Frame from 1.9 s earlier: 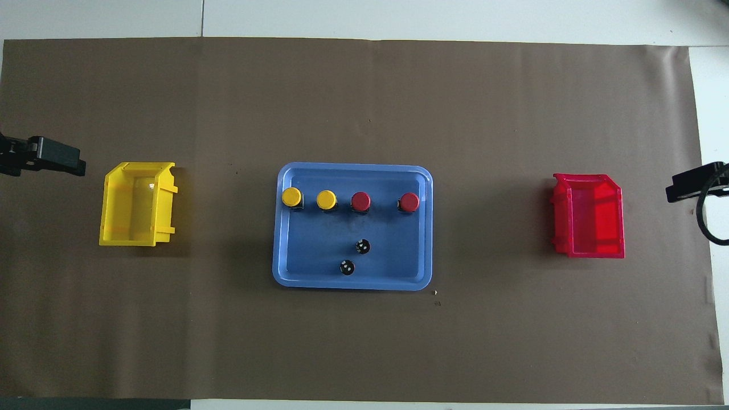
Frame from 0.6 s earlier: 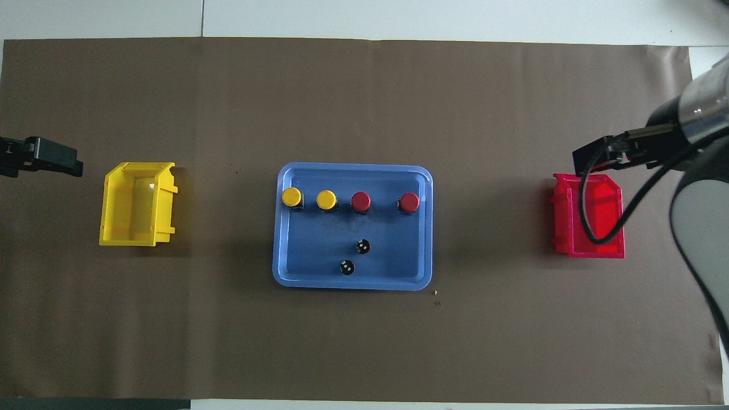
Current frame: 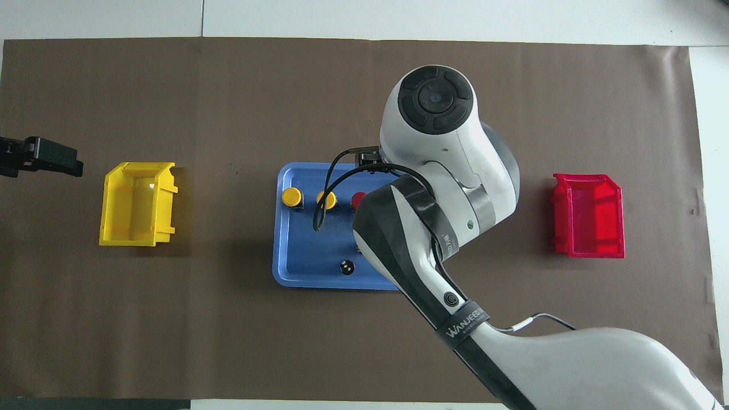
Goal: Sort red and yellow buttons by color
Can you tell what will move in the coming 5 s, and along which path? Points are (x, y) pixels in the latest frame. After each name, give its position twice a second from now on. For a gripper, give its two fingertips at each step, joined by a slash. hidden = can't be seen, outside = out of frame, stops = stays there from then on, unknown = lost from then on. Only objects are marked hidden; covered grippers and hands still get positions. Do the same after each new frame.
red button: hidden (409, 203) hidden hidden (419, 195) (572, 189) (594, 210) (598, 220) (592, 229) stops
yellow button: (293, 198) (293, 198) (293, 198) (293, 198) (293, 198) (293, 198) (293, 198) (293, 198) (293, 198) (270, 194) (138, 192)
robot's left gripper: (75, 168)/(14, 170) (75, 168)/(14, 170) (75, 168)/(14, 170) (75, 168)/(14, 170) (75, 169)/(15, 170) (141, 168)/(84, 177) (280, 195)/(238, 208) (301, 194)/(269, 205) (297, 192)/(281, 199) (276, 184)/(257, 192) (133, 184)/(111, 187)
robot's right gripper: (421, 166)/(374, 168) (427, 188)/(386, 191) (429, 199)/(393, 202) (425, 200)/(395, 203) (431, 189)/(412, 191) (593, 183)/(571, 186) (608, 202)/(588, 206) (611, 214)/(592, 219) (600, 222)/(582, 227) (599, 227)/(581, 232) (606, 223)/(579, 231)

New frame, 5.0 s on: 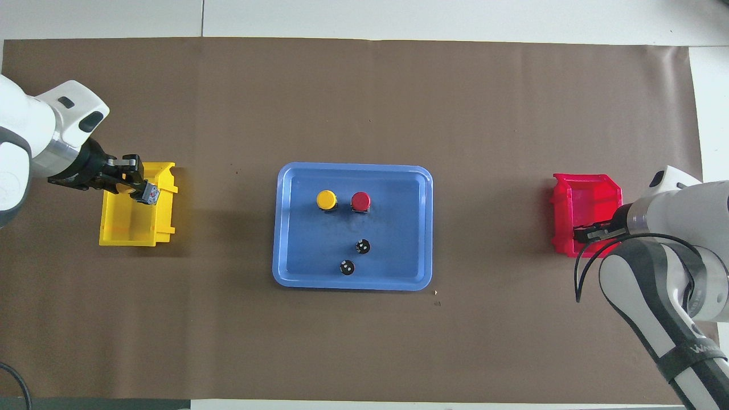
red button: (360, 202) hidden hidden hidden (360, 202) hidden hidden (531, 164) (577, 174) (599, 188) (593, 198)
yellow button: (138, 191) (136, 204) (134, 217) (132, 230) (132, 230) (132, 230) hidden hidden (132, 230) hidden (132, 230)
yellow button: (327, 200) (327, 200) (327, 200) (327, 200) (327, 200) (327, 200) (327, 200) (327, 200) hidden (322, 197) (220, 188)
robot's left gripper: (138, 184)/(117, 187) (104, 203)/(84, 205) (127, 218)/(109, 220) (136, 220)/(108, 222) (92, 196)/(41, 200) (196, 186)/(146, 193) (246, 187)/(200, 196) (280, 187)/(236, 199) (346, 200)/(307, 212) (332, 195)/(315, 201) (248, 180)/(227, 186)
robot's right gripper: (605, 224)/(579, 231) (624, 196)/(592, 206) (456, 162)/(404, 166) (383, 180)/(339, 181) (383, 189)/(345, 190) (382, 194)/(348, 195) (372, 200)/(354, 201) (455, 164)/(434, 166) (617, 171)/(597, 177) (619, 179)/(601, 186) (601, 195)/(584, 201)

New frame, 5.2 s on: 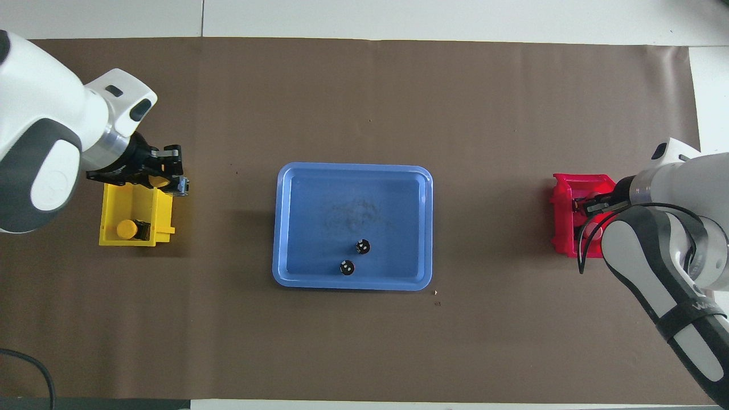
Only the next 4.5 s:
yellow button: (169, 183) (95, 185) (117, 189) (129, 191) (136, 191) stops
robot's left gripper: (175, 177)/(153, 181) (97, 182)/(76, 184) (119, 185)/(100, 187) (127, 188)/(108, 190) (145, 190)/(127, 191) (146, 190)/(128, 191) (149, 188)/(120, 190) (127, 180)/(94, 183) (50, 170)/outside unknown
robot's right gripper: (598, 199)/(581, 204) (604, 196)/(578, 204) (653, 179)/(607, 191) outside/(679, 189) outside/(693, 185) outside/(702, 180) stops

